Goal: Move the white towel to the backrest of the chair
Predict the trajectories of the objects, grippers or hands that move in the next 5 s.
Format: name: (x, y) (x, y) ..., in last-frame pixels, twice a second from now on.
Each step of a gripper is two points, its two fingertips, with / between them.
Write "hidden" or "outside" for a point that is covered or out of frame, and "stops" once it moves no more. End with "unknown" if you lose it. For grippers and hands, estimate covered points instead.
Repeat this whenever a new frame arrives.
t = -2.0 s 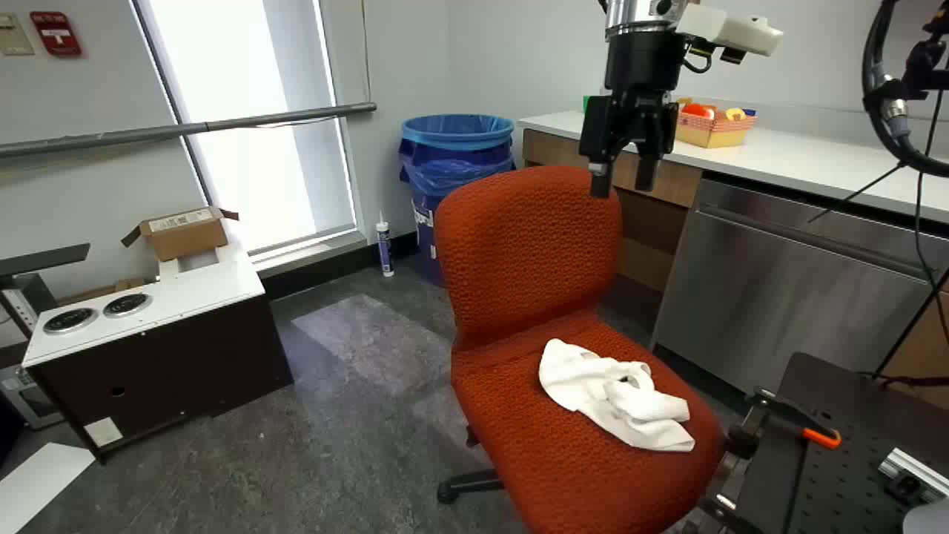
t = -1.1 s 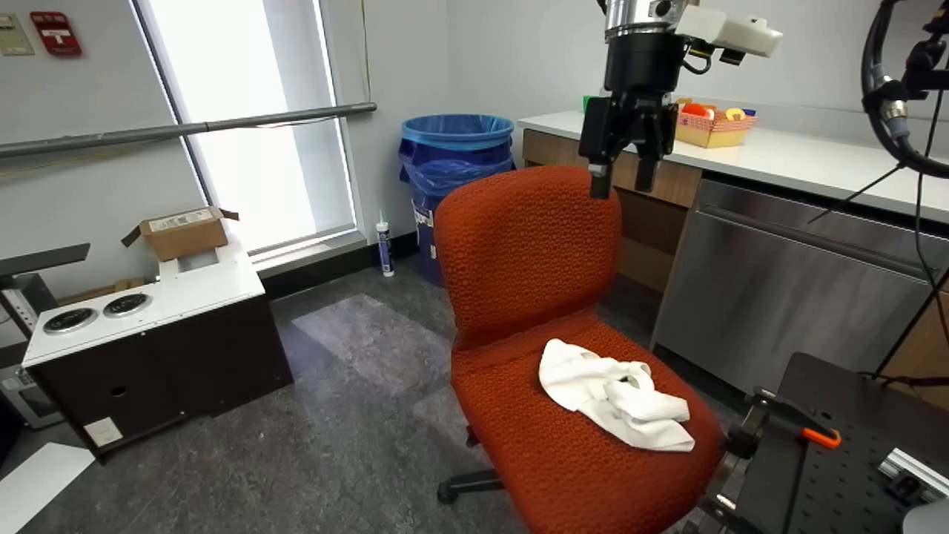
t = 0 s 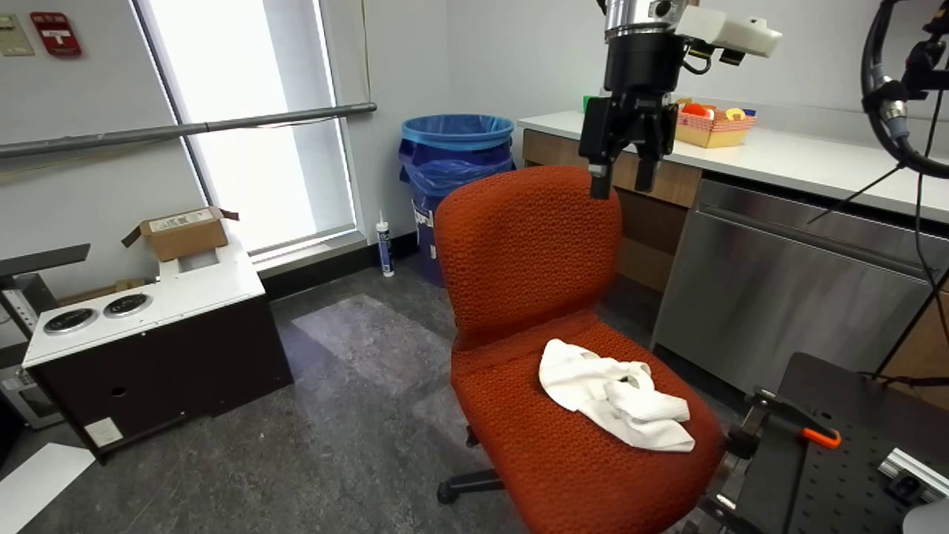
gripper: (642, 189)/(602, 197) (642, 189)/(602, 197) (642, 189)/(602, 197) (642, 190)/(602, 197) (639, 206)/(598, 216) (623, 261)/(584, 275) (622, 320)/(584, 337) (622, 344)/(585, 359) (619, 339)/(582, 353) (617, 356)/(581, 370) (612, 398)/(577, 413)

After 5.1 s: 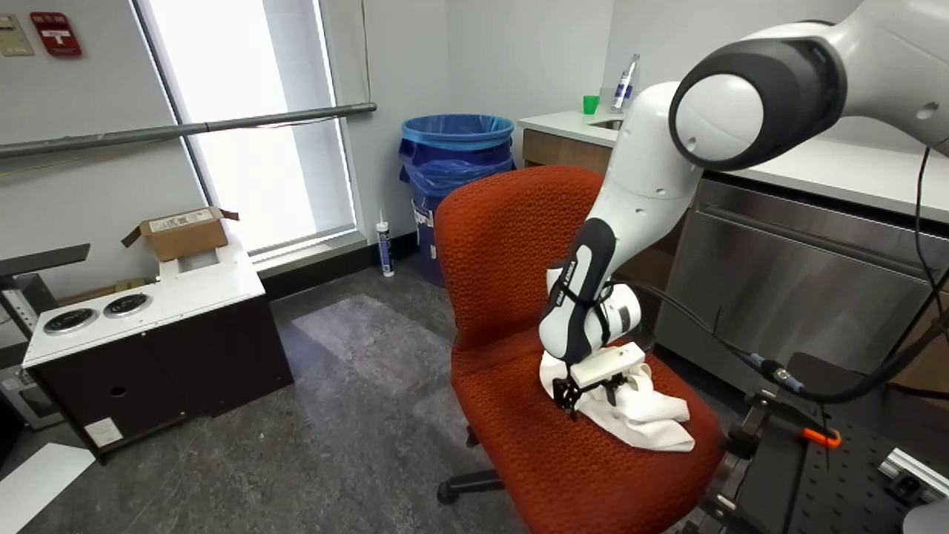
white towel: (614, 396) (614, 395) (614, 395) (614, 395) (615, 395) (616, 395) (615, 394) (608, 385) (596, 368) (576, 334) (566, 303)
gripper: (611, 402)/(576, 417) (603, 381)/(569, 395) (609, 357)/(575, 367) (607, 368)/(569, 367) (593, 372)/(558, 362) (588, 377)/(571, 375) (576, 368)/(576, 368) (571, 343)/(571, 343) (555, 302)/(555, 302) (540, 255)/(540, 255) (533, 209)/(533, 209)

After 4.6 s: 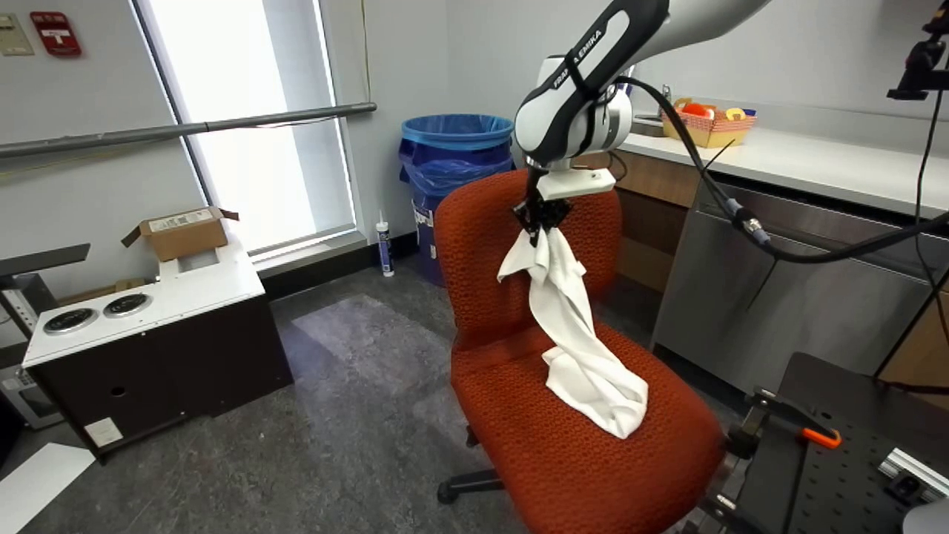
white towel: (572, 326) (564, 297) (555, 276) (553, 272) (553, 271) (553, 271) (553, 271) (545, 259) (536, 247) stops
gripper: (538, 245)/(538, 245) (531, 202)/(531, 202) (528, 173)/(528, 173) (525, 167)/(525, 167) (523, 167)/(523, 167) (523, 168)/(523, 168) (523, 167)/(523, 167) (520, 164)/(520, 164) (497, 125)/(497, 125) (489, 120)/(489, 120) (487, 145)/(487, 145)

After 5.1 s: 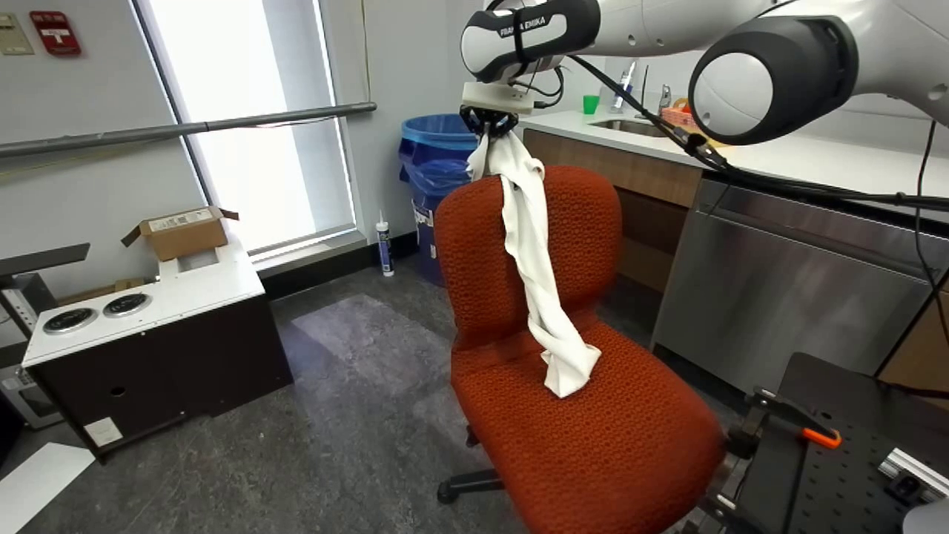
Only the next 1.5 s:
gripper: (486, 147)/(486, 147) (486, 144)/(486, 144) (492, 147)/(479, 145) (502, 145)/(468, 140)

